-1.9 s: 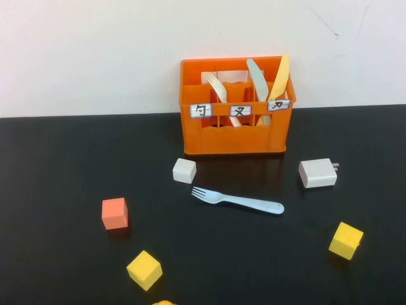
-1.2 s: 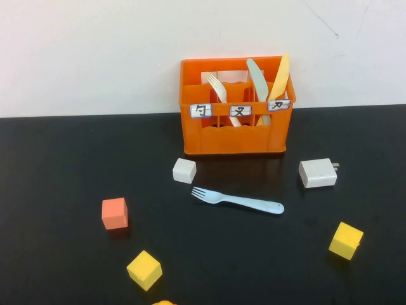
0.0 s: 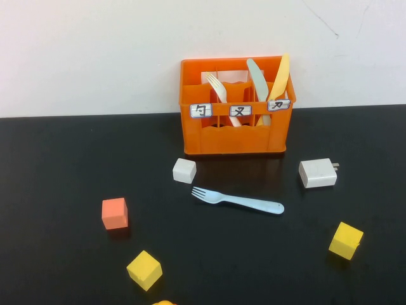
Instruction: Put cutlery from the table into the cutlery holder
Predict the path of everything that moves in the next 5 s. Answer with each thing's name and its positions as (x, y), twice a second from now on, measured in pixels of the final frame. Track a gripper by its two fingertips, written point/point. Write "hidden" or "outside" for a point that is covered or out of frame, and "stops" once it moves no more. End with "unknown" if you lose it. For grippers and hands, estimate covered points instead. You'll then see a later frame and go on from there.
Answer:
light blue plastic fork: (237, 201) (237, 201) (237, 201) (237, 201) (237, 201) (237, 201) (237, 201) (237, 201) (237, 203) (235, 208) (223, 194)
robot's left gripper: outside outside outside outside (25, 227)/(25, 227) (67, 235)/(67, 235) (72, 243)/(72, 243) (123, 246)/(123, 246) (144, 251)/(144, 251) (143, 246)/(143, 246) (142, 244)/(142, 244)
robot's right gripper: outside outside outside outside outside (340, 175)/(340, 175) (255, 200)/(255, 200) (239, 196)/(240, 182) (230, 221)/(229, 197) (230, 212)/(230, 206) (217, 205)/(217, 199)

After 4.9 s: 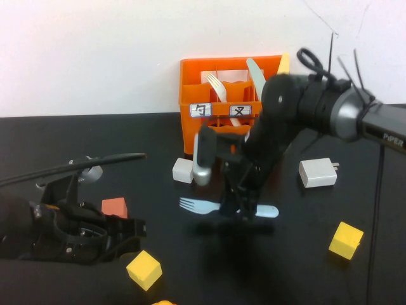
light blue plastic fork: (228, 208) (203, 136) (187, 67) (206, 15) (211, 25) (212, 51) (216, 77) (228, 100) stops
robot's left gripper: (142, 244)/(142, 244) (143, 246)/(143, 246) (145, 251)/(145, 251) (145, 251)/(145, 251) (145, 251)/(145, 251) (145, 251)/(145, 251) (146, 253)/(146, 253) (151, 237)/(151, 237) (122, 175)/(122, 175) (83, 251)/(83, 251) outside
robot's right gripper: (223, 212)/(223, 206) (192, 156)/(194, 150) (184, 37)/(186, 33) outside (204, 47)/(207, 44) (207, 57)/(211, 53) (209, 81)/(214, 72) (212, 76)/(215, 66) outside (293, 11)/(293, 10) outside

